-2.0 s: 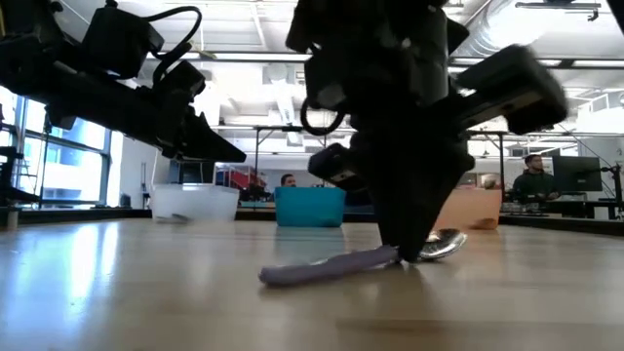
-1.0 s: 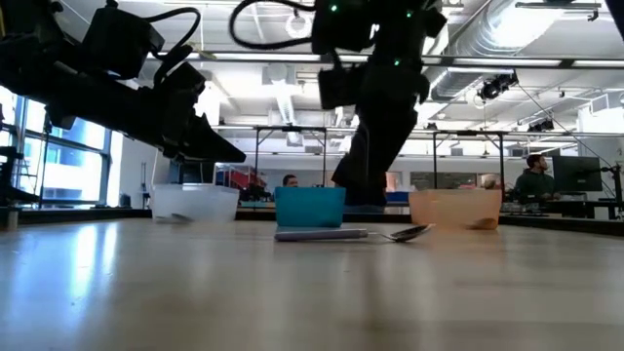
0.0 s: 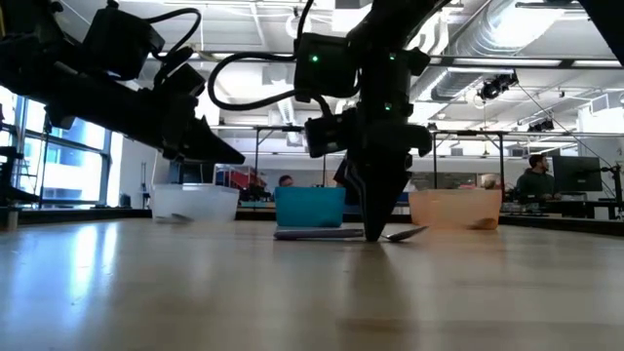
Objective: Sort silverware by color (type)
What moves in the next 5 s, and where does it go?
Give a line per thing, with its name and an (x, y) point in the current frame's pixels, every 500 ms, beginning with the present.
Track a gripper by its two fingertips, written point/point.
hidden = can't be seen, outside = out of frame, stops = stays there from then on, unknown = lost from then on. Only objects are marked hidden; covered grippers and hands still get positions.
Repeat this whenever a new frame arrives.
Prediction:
purple-handled spoon: (350, 234) (395, 180) (434, 169) (454, 201) (458, 215) (460, 220) stops
robot's left gripper: (243, 160)/(243, 160) (241, 164)/(241, 164) (241, 164)/(241, 164) (241, 165)/(241, 165) (241, 165)/(241, 165) (246, 156)/(246, 156) (253, 134)/(253, 134) (262, 115)/(262, 115) (265, 123)/(265, 123) (267, 123)/(267, 123) (246, 143)/(247, 143)
robot's right gripper: (383, 248)/(382, 248) (398, 173)/(398, 173) (457, 167)/(458, 167) (456, 200)/(456, 200) (451, 195)/(458, 196) (437, 164)/(438, 164) (520, 178)/(520, 178) outside outside outside (503, 187)/(503, 187)

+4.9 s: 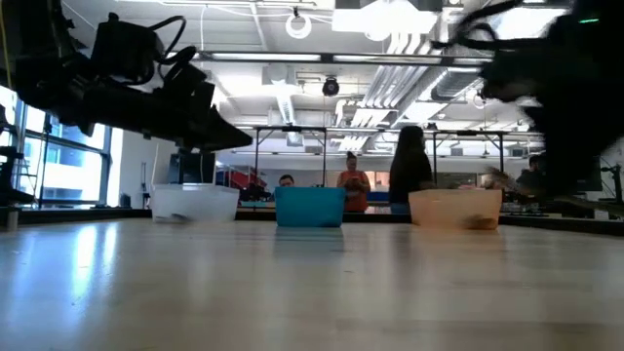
gold spoon: (560, 196) (379, 163) (319, 158) (309, 185) hidden hidden hidden hidden hidden hidden hidden
robot's left gripper: (253, 140)/(253, 140) (235, 147)/(236, 147) (234, 148)/(234, 148) (234, 148)/(234, 148) (234, 148)/(234, 148) (238, 133)/(239, 133) (233, 143)/(233, 143) (213, 170)/(214, 170) (95, 159)/(96, 159) outside outside
robot's right gripper: (562, 204)/(562, 204) (351, 148)/(351, 148) (316, 152)/(316, 152) (304, 193)/(304, 193) (302, 187)/(308, 189) (292, 135)/(293, 135) (275, 131)/(275, 131) (347, 109)/(347, 109) (368, 112)/(368, 112) stops

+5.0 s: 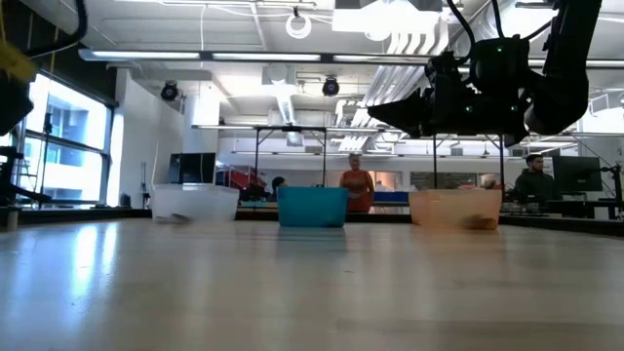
dark metal spoon: hidden hidden (30, 190) (148, 161) (199, 155) (195, 178) (191, 201) (189, 216) stops
robot's left gripper: outside outside outside (161, 160)/(161, 160) (213, 150)/(213, 150) (212, 191)/(212, 191) (204, 202)/(205, 202) (211, 191)/(218, 192) (247, 144)/(249, 143) (234, 111)/(234, 111) (229, 100)/(229, 100)
robot's right gripper: (367, 112)/(367, 112) (367, 112)/(367, 112) (367, 112)/(367, 112) (367, 112)/(367, 112) (367, 112)/(367, 112) (367, 113)/(367, 113) (367, 114)/(367, 114) (367, 116)/(367, 116) (382, 96)/(382, 96) (418, 112)/(418, 112) (448, 110)/(448, 110)

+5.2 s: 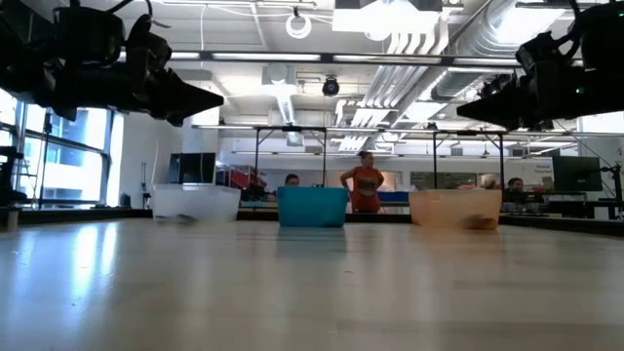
robot's left gripper: (224, 99)/(224, 99) (207, 96)/(207, 96) (186, 97)/(186, 97) (172, 99)/(172, 99) (173, 102)/(173, 102) stops
robot's right gripper: (456, 113)/(456, 113) (472, 103)/(472, 103) (473, 105)/(473, 105) (472, 106)/(472, 106) (472, 111)/(472, 111) stops

